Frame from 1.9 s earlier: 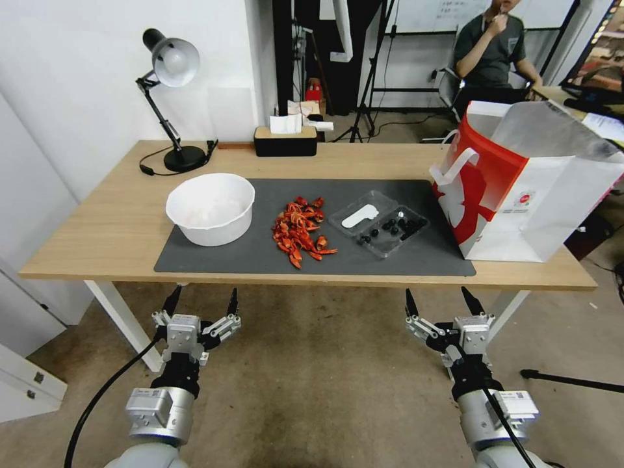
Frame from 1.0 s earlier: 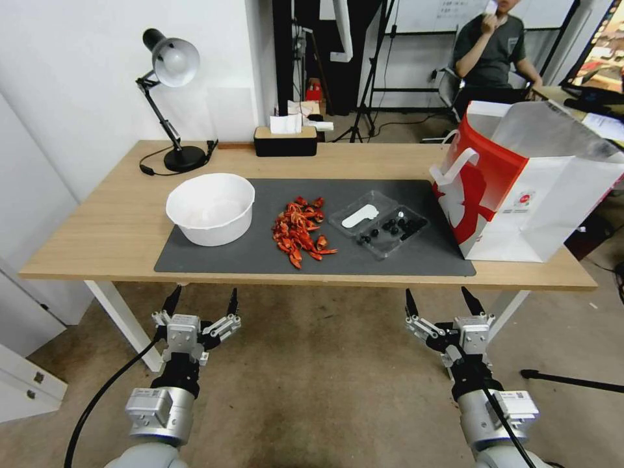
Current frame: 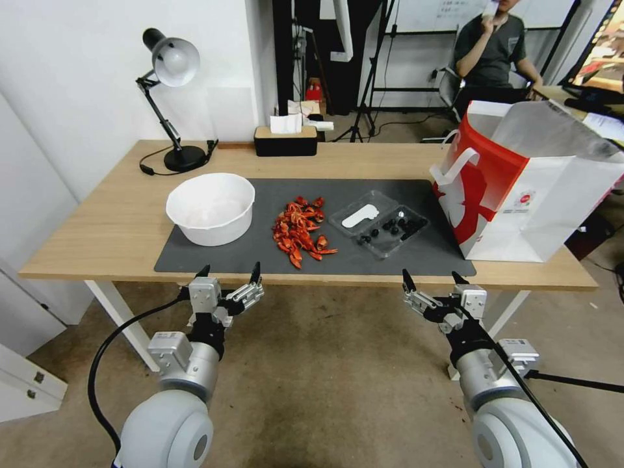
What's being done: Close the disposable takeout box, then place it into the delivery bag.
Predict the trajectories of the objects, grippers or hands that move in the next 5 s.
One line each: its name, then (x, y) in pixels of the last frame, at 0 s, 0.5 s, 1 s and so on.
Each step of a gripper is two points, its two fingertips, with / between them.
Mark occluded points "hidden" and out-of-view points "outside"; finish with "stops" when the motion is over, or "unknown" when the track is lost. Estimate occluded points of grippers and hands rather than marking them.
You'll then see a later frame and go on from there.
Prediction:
clear plastic takeout box: (378, 224) (378, 224) (378, 224) (378, 224) (378, 224) (378, 224) (377, 226) (376, 228) (381, 231) (386, 234) (387, 235)
robot's left gripper: (211, 266)/(258, 264) (223, 267)/(270, 268) (217, 271)/(264, 271) (214, 272)/(262, 271) (214, 272)/(261, 270) (216, 272)/(263, 271) stops
robot's right gripper: (453, 273)/(405, 271) (469, 261)/(425, 247) (447, 235)/(406, 220) (440, 245)/(399, 231) (424, 255)/(384, 243) (423, 258)/(382, 247) (433, 261)/(391, 251) (447, 260)/(405, 250) (464, 259)/(420, 250) (468, 261)/(425, 250) (461, 242)/(419, 229)

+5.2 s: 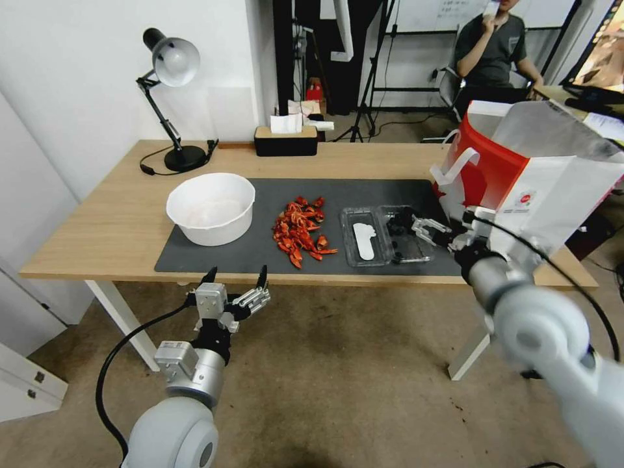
robot's left gripper: (218, 268)/(265, 267) (220, 271)/(267, 270) (227, 274)/(272, 274) (283, 257)/(312, 243) (351, 262)/(376, 242) (365, 262)/(389, 237) (387, 270)/(413, 243) (391, 270)/(416, 242) (382, 266)/(406, 239) (377, 266)/(399, 238) (377, 264)/(399, 235)
robot's right gripper: (452, 215)/(412, 207) (517, 259)/(464, 261) (494, 300)/(448, 302) (483, 300)/(438, 301) (480, 306)/(433, 307) (478, 310)/(431, 310) (482, 313)/(435, 312) (486, 317)/(439, 315) (487, 320)/(441, 318) stops

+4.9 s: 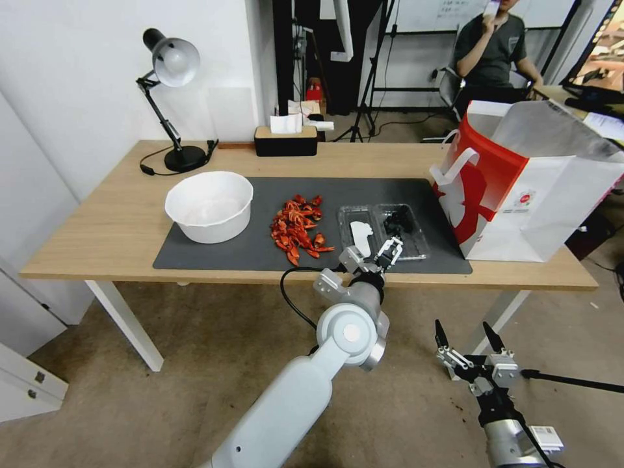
clear plastic takeout box: (384, 232) (385, 230) (394, 227) (396, 225) (399, 223) stops
robot's left gripper: (377, 264)/(399, 235) (380, 257)/(401, 227) (383, 250)/(404, 220) (378, 238)/(399, 210) (384, 232)/(407, 207) (390, 229)/(415, 205) (408, 231)/(425, 219) (414, 236)/(414, 236) (412, 242)/(412, 242) (406, 239)/(406, 239) (403, 240)/(403, 240)
robot's right gripper: (484, 323)/(437, 321) (480, 325)/(434, 323) (480, 326)/(434, 324) (481, 326)/(434, 324) (481, 327)/(435, 325) (482, 328)/(435, 327) (484, 330)/(437, 329) (486, 326)/(439, 324) (502, 291)/(452, 288) (530, 251)/(490, 235) (472, 233)/(451, 208)

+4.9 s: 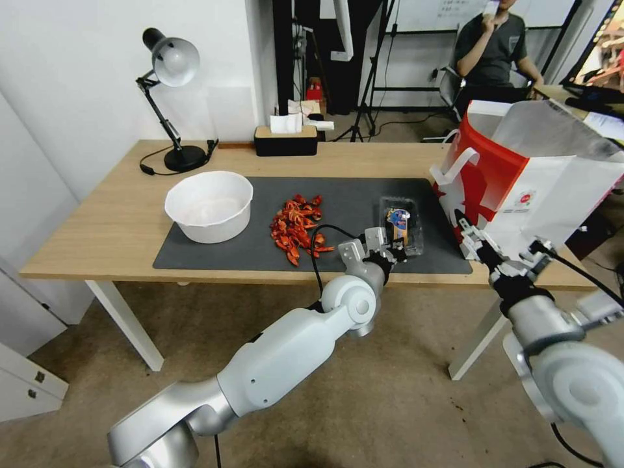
robot's right gripper: (481, 235)/(458, 210) (453, 223)/(433, 197) (441, 219)/(416, 195) (436, 229)/(406, 209) (436, 234)/(402, 219) (428, 239)/(395, 226) (423, 238)/(390, 225) (423, 236)/(391, 223) (422, 239)/(390, 226) (420, 239)/(398, 230) (415, 240)/(409, 238)

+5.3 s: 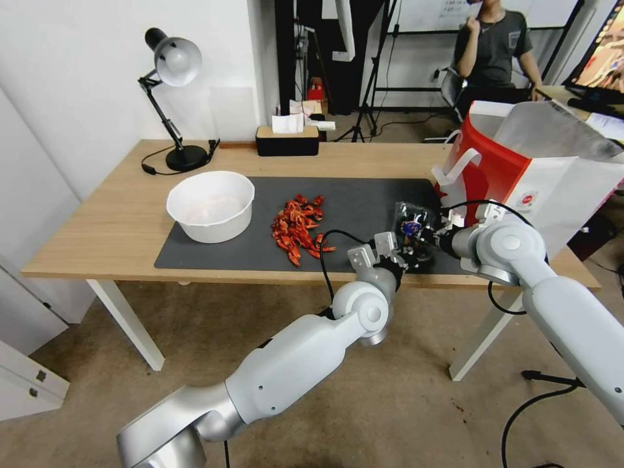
clear plastic takeout box: (412, 232) (412, 232) (412, 232) (412, 232) (414, 204) (448, 161) (533, 104) (545, 118) (526, 140) hidden hidden
robot's left gripper: (413, 244)/(413, 244) (408, 237)/(409, 236) (384, 234)/(384, 234) (344, 242)/(344, 242) (281, 266)/(297, 264) (262, 279)/(296, 275) (258, 285)/(295, 282) (248, 290)/(286, 289) (244, 280)/(283, 280) (222, 273)/(264, 275) (188, 275)/(234, 275)
robot's right gripper: (415, 241)/(413, 240) (415, 239)/(415, 239) (415, 239)/(415, 239) (417, 238)/(417, 238) (405, 216)/(405, 216) (455, 127)/(455, 126) (590, 64)/(590, 64) (565, 110)/(554, 109) (566, 120)/(527, 113) (556, 85)/(497, 89) (510, 242)/(457, 248)

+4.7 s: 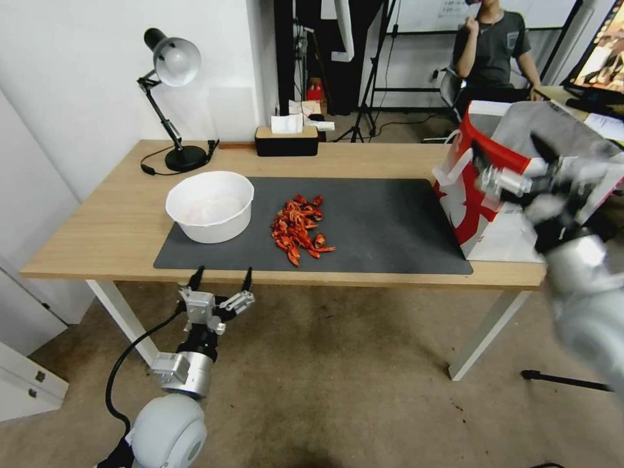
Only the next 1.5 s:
robot's left gripper: (205, 266)/(250, 268) (188, 284)/(234, 283) (200, 296)/(243, 298) (203, 302)/(244, 305)
robot's right gripper: (535, 134)/(477, 142) (500, 275)/(449, 278) (478, 296)/(435, 297) (474, 297)/(433, 296)

